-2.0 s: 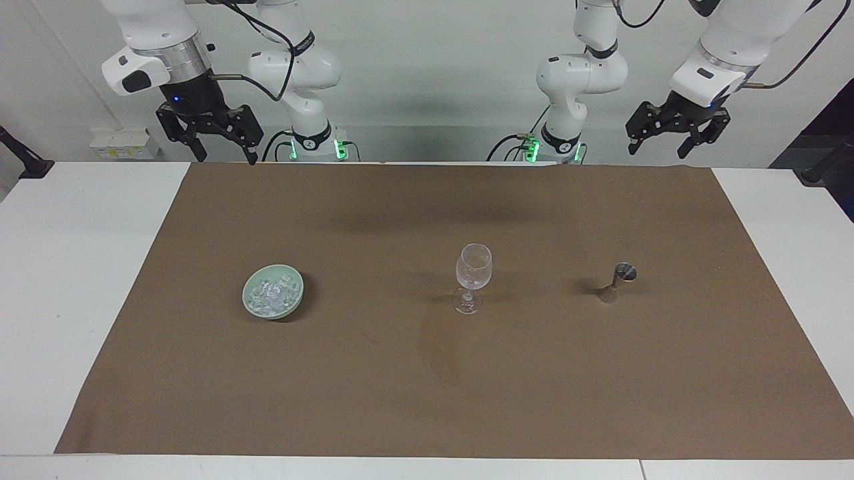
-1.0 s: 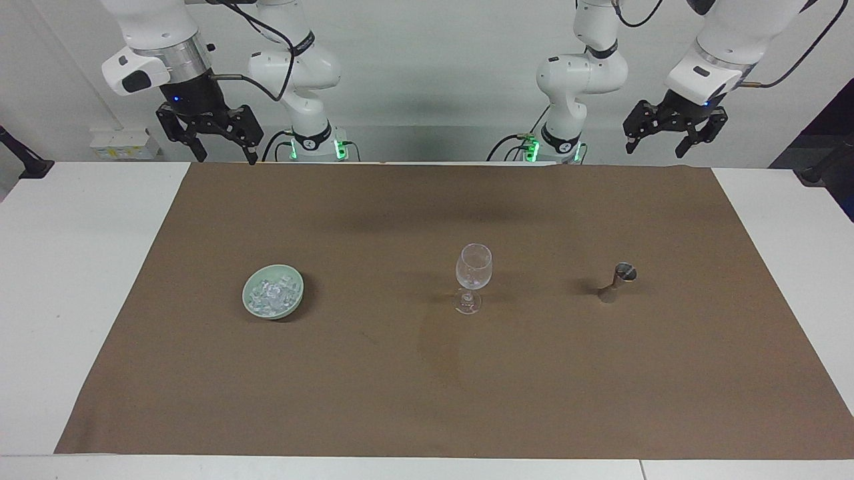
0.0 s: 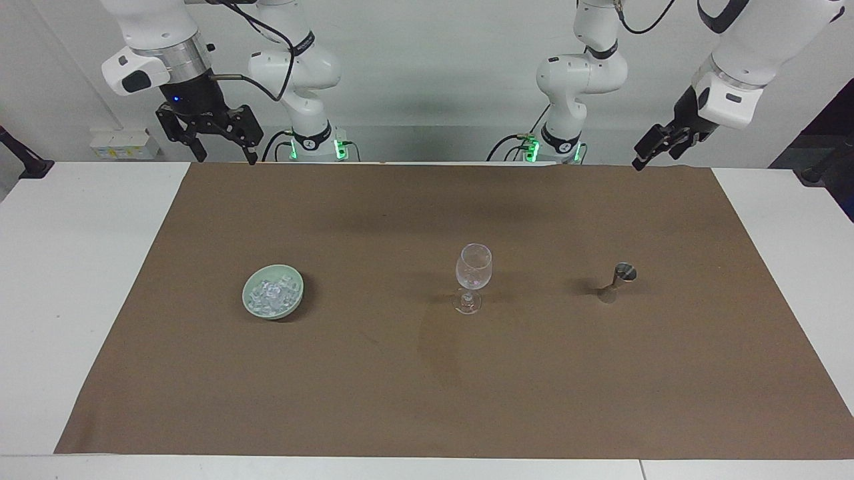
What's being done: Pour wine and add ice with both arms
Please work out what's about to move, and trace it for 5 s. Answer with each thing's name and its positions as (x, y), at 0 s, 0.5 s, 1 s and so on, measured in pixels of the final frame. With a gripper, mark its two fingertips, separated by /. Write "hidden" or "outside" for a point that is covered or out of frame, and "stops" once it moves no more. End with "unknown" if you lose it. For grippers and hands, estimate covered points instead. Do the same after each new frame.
robot's left gripper: (654, 181)/(675, 165) (652, 206)/(658, 185) (670, 239)/(661, 211) (675, 268)/(658, 237) (664, 286)/(645, 254) (644, 296)/(626, 264) (630, 300)/(612, 269) (630, 302)/(611, 271) (626, 301)/(609, 272) (620, 298)/(608, 278) (616, 295)/(608, 282)

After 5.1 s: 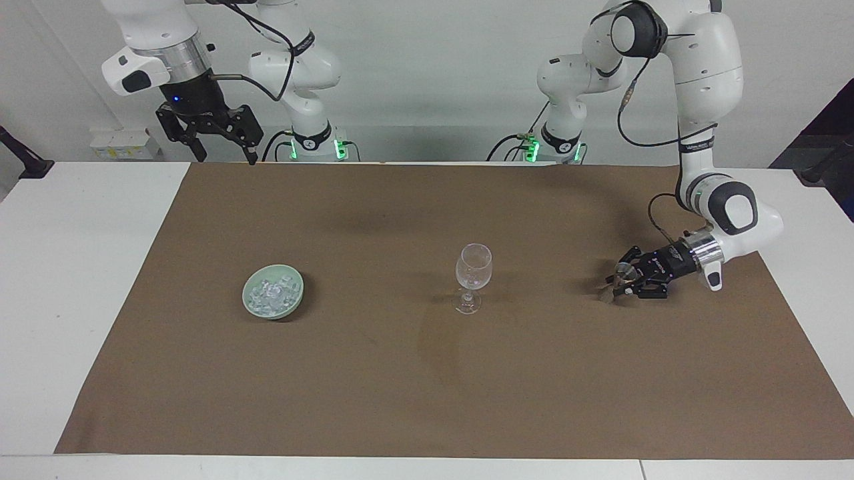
steel jigger: (617, 281) (615, 283) (613, 282) (613, 280) (621, 266) (609, 251) (581, 242) (550, 247) (527, 247) (515, 248) (508, 249)
robot's left gripper: (615, 295)/(608, 283) (613, 292)/(609, 285) (610, 292)/(606, 285) (611, 290)/(607, 282) (620, 277)/(616, 269) (607, 261)/(603, 253) (578, 254)/(575, 245) (550, 259)/(546, 250) (528, 260)/(524, 251) (512, 258)/(509, 250) (508, 261)/(505, 253)

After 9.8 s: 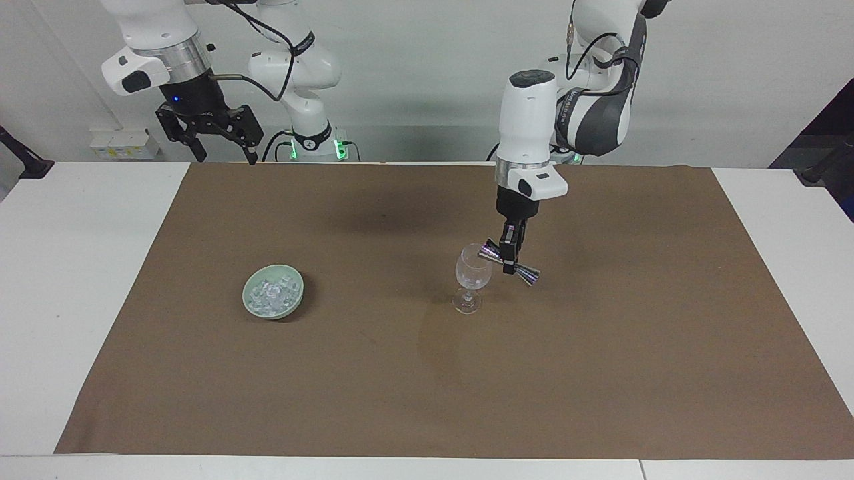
steel jigger: (508, 263) (510, 261) (510, 260) (509, 257) (509, 255) (511, 256) (512, 257) (507, 256) (504, 253) (526, 252) (570, 252)
robot's left gripper: (510, 273)/(512, 267) (512, 271)/(514, 266) (512, 270)/(515, 265) (511, 266)/(514, 261) (511, 264)/(516, 259) (514, 264)/(518, 260) (514, 266)/(519, 262) (510, 266)/(513, 261) (500, 261)/(501, 255) (520, 263)/(519, 255) (573, 264)/(570, 255)
robot's right gripper: (204, 158)/(252, 161) (204, 158)/(252, 161) (204, 158)/(252, 161) (204, 158)/(252, 161) (204, 158)/(252, 161) (204, 158)/(252, 161) (199, 164)/(249, 165) (199, 165)/(249, 165) (200, 166)/(250, 166) (204, 177)/(254, 177) (211, 212)/(259, 212)

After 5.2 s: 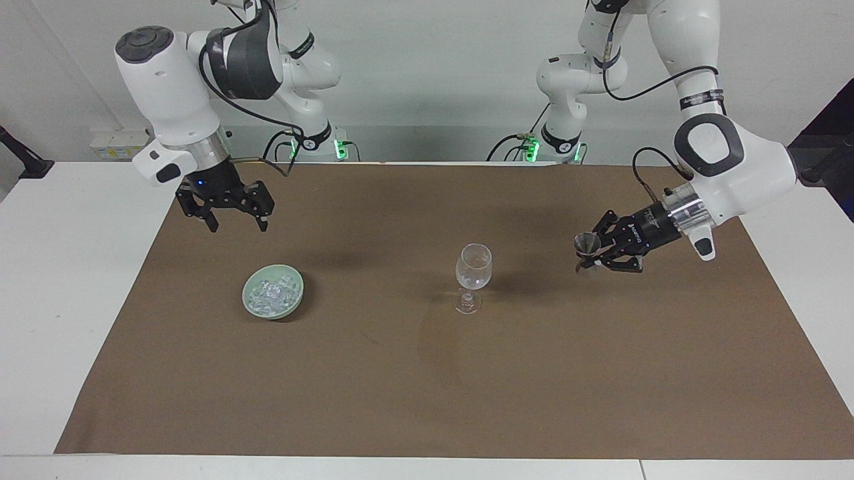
steel jigger: (586, 252) (607, 260) (620, 267) stops
clear ice cube: (270, 292) (270, 292) (270, 292) (270, 292) (270, 292) (270, 292) (269, 292) (261, 288) (249, 267) (264, 242) (309, 225)
robot's left gripper: (584, 265)/(580, 257) (605, 272)/(600, 264) (616, 277)/(611, 270) (623, 282)/(618, 275) (623, 283)/(618, 276) (620, 284)/(615, 276) (631, 292)/(613, 265) (659, 291)/(641, 261) (697, 287)/(686, 258) (721, 261)/(726, 244) (711, 226)/(740, 220)
robot's right gripper: (217, 228)/(263, 227) (231, 266)/(274, 266) (245, 281)/(284, 281) (251, 287)/(287, 287) (253, 289)/(285, 288) (257, 292)/(284, 291) (264, 293)/(275, 293) (257, 291)/(267, 291) (246, 271)/(258, 270) (250, 242)/(263, 242) (310, 227)/(322, 227)

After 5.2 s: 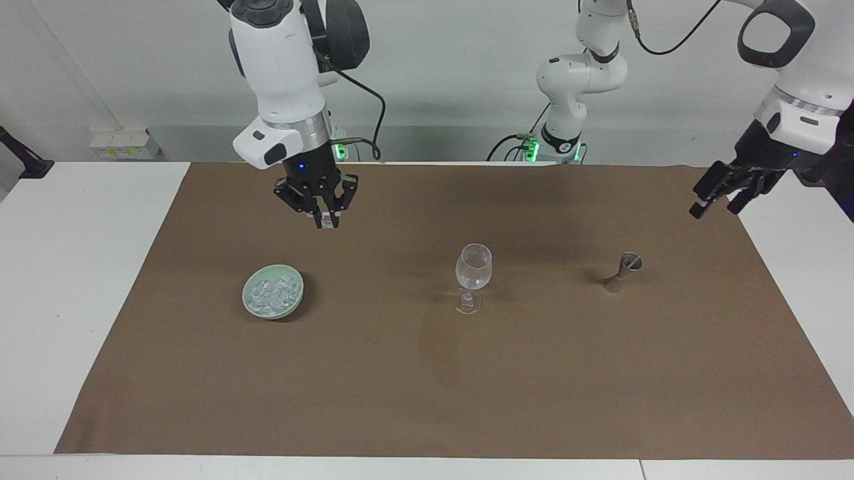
clear ice cube: (327, 221) (383, 229) (433, 240) (468, 251) (482, 256) (475, 260) (475, 261) (474, 270) (473, 279) stops
robot's left gripper: (697, 213)/(732, 209) (649, 168)/(693, 167) (636, 162)/(679, 162) (637, 162)/(680, 162) (643, 158)/(687, 158) (650, 150)/(695, 150) stops
robot's right gripper: (323, 224)/(336, 224) (388, 229)/(401, 229) (424, 235)/(436, 235) (466, 260)/(478, 259) (477, 258)/(488, 258) (469, 264)/(481, 263) (468, 264)/(480, 264) (470, 262)/(484, 261) (465, 253)/(484, 253) (416, 222)/(449, 222) (332, 190)/(382, 192)

